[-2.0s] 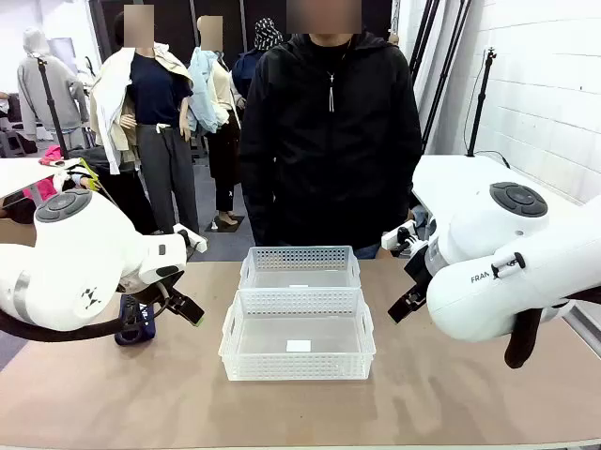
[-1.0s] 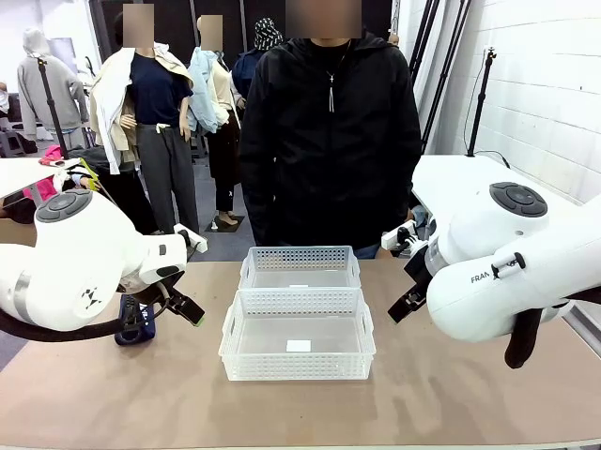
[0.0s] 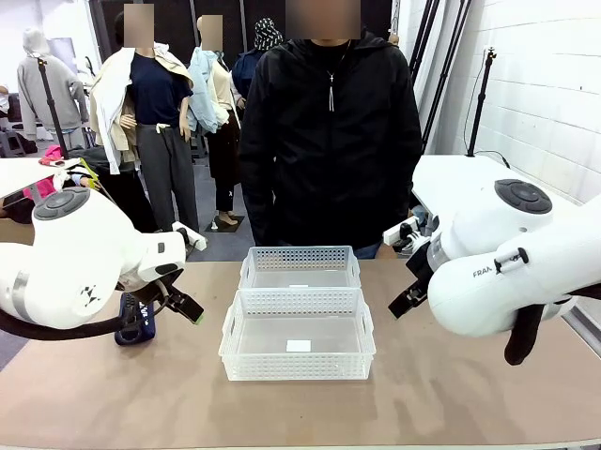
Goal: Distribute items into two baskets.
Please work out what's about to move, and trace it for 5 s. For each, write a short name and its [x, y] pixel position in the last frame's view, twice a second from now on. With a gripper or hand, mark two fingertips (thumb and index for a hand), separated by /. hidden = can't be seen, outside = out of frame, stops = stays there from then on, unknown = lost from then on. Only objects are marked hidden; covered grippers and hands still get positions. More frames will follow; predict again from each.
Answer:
hand on the left: outside outside outside outside outside outside [225, 138]/[208, 129] [207, 221]/[174, 222] [202, 241]/[165, 245] stops
hand on the right: [377, 268]/[382, 280] [376, 268]/[382, 280] [376, 268]/[381, 280] [377, 268]/[382, 280] [377, 268]/[382, 280] [376, 268]/[382, 280] [376, 268]/[381, 280] [372, 268]/[377, 280] [367, 267]/[373, 279] stops
robot's left gripper: [198, 320]/[169, 302] [171, 300]/[142, 284] [115, 263]/[91, 258] [47, 239]/[29, 246] outside [15, 243]/[8, 241] [3, 226]/[0, 224] [0, 220]/outside stops
robot's right gripper: [423, 295]/[394, 315] [439, 276]/[409, 291] [491, 255]/[464, 263] [537, 232]/[520, 228] [571, 228]/[562, 232] [564, 236]/[563, 246] [563, 228]/[566, 240] stops

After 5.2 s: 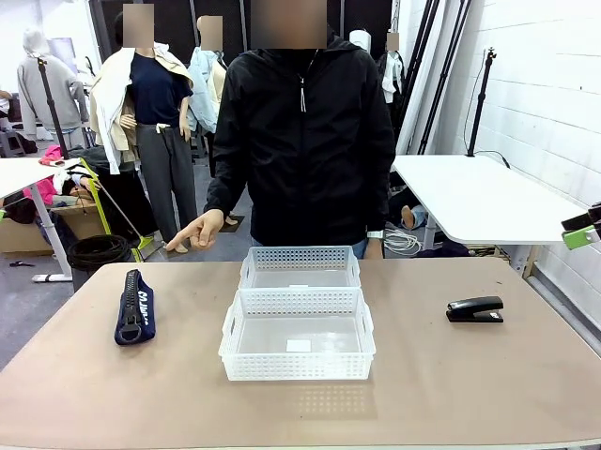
hand on the left: [202, 245]/[166, 248] [204, 244]/[167, 247] [207, 244]/[170, 247] [207, 245]/[171, 249] [208, 247]/[173, 250] [208, 247]/[174, 251] [208, 247]/[174, 251] [208, 247]/[174, 251] [230, 244]/[208, 247] [252, 240]/[243, 243] outside
robot's left gripper: [2, 220]/outside [74, 220]/[52, 224] [121, 248]/[85, 249] [142, 273]/[103, 274] [150, 297]/[109, 299] [159, 298]/[118, 304] [160, 301]/[119, 306] [157, 299]/[116, 305] [152, 298]/[113, 306] [142, 309]/[122, 313] [133, 312]/[130, 312]

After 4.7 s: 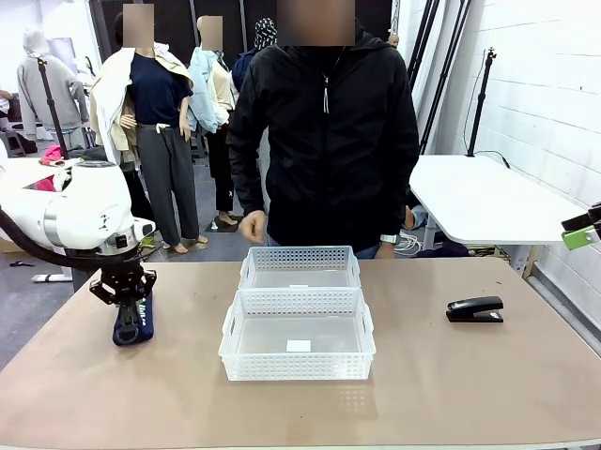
navy CAMPUS pencil case: [133, 308] [127, 302] [106, 268] [90, 236] [87, 237] [85, 237] [85, 237] [88, 237] [101, 239] [123, 241] [141, 250]
hand on the left: [260, 238]/[256, 242] outside [299, 230]/[300, 241] [317, 185]/[316, 192] [317, 198]/[307, 210] [316, 207]/[301, 222] [314, 210]/[300, 225] [313, 212]/[300, 227] [314, 214]/[301, 229] [317, 217]/[303, 232] [318, 217]/[303, 234]
hand on the right: [376, 270]/[381, 282] [373, 269]/[379, 281] [374, 269]/[379, 281] [373, 269]/[379, 281] [371, 268]/[376, 281] [366, 268]/[372, 280] [361, 267]/[366, 279] [359, 267]/[365, 280] [361, 268]/[366, 280] [367, 268]/[372, 280] [370, 269]/[376, 281]
robot's left gripper: [138, 311]/[126, 313] [132, 310]/[129, 311] [107, 272]/[104, 272] [88, 233]/[85, 234] [82, 241]/[78, 241] [82, 241]/[78, 241] [82, 241]/[78, 241] [82, 240]/[78, 241] [97, 243]/[95, 242] [116, 244]/[114, 243] [134, 255]/[133, 254]

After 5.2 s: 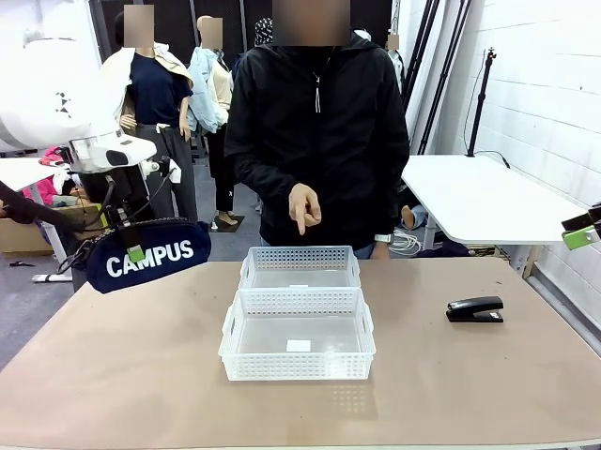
navy CAMPUS pencil case: [147, 255] [170, 268] [193, 273] [212, 276] [223, 282] [233, 291] [240, 298] stops
hand on the left: [317, 217]/[302, 234] [317, 218]/[302, 234] [318, 218]/[303, 236] [319, 218]/[306, 235] [320, 216]/[307, 226] [323, 215]/[304, 207] [324, 214]/[300, 192] [321, 213]/[297, 193] stops
robot's left gripper: [138, 260]/[138, 258] [159, 272]/[159, 270] [181, 280]/[182, 278] [201, 278]/[201, 276] [215, 288]/[216, 286] [228, 299]/[229, 297] stops

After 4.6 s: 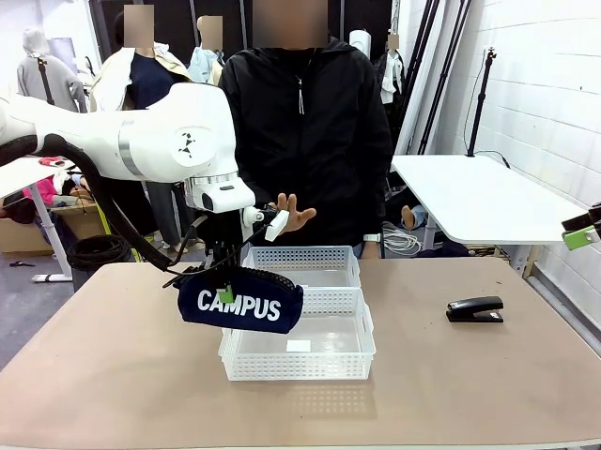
navy CAMPUS pencil case: [240, 300] [240, 300] [240, 300] [240, 300] [240, 300] [240, 300] [243, 289] [247, 271] [257, 254] [278, 247] [296, 252]
hand on the left: [316, 212]/[292, 194] [318, 211]/[295, 193] [316, 196]/[301, 188] [313, 186]/[304, 195] [316, 208]/[299, 228] [314, 212]/[296, 233] [310, 212]/[293, 233] [305, 212]/[289, 233] [307, 209]/[291, 230] [311, 209]/[294, 226] [316, 210]/[299, 228]
robot's left gripper: [228, 301]/[230, 299] [228, 301]/[230, 299] [228, 301]/[230, 299] [228, 301]/[230, 299] [228, 301]/[230, 299] [228, 301]/[230, 299] [229, 299]/[230, 297] [235, 274]/[236, 273] [245, 255]/[246, 253] [268, 250]/[269, 249] [286, 253]/[287, 252]

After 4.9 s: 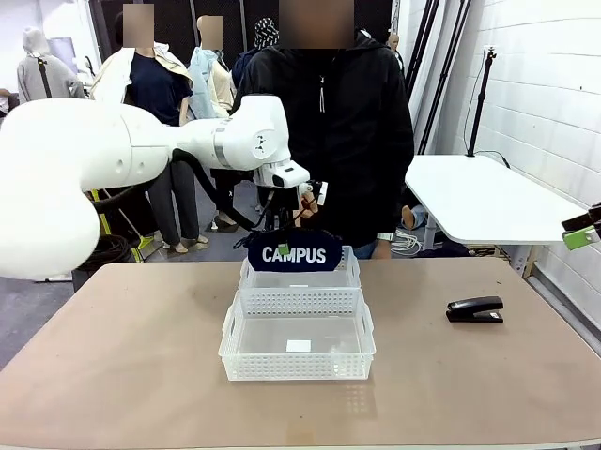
navy CAMPUS pencil case: [295, 250] [298, 261] [302, 271] [304, 278] stops
hand on the left: [316, 210]/[299, 228] [316, 210]/[299, 228] [316, 209]/[299, 228] [315, 208]/[299, 227] [314, 205]/[298, 225] [298, 216]/[288, 232] [277, 233]/[273, 243] outside outside outside outside
robot's left gripper: [285, 252]/[285, 251] [290, 262]/[290, 261] [296, 278]/[296, 276] [296, 280]/[296, 277] [294, 277]/[296, 267] [292, 277]/[296, 261] [292, 277]/[296, 261] [292, 277]/[296, 261] [271, 250]/[273, 236] [216, 199]/[212, 189] [131, 238]/[122, 227]

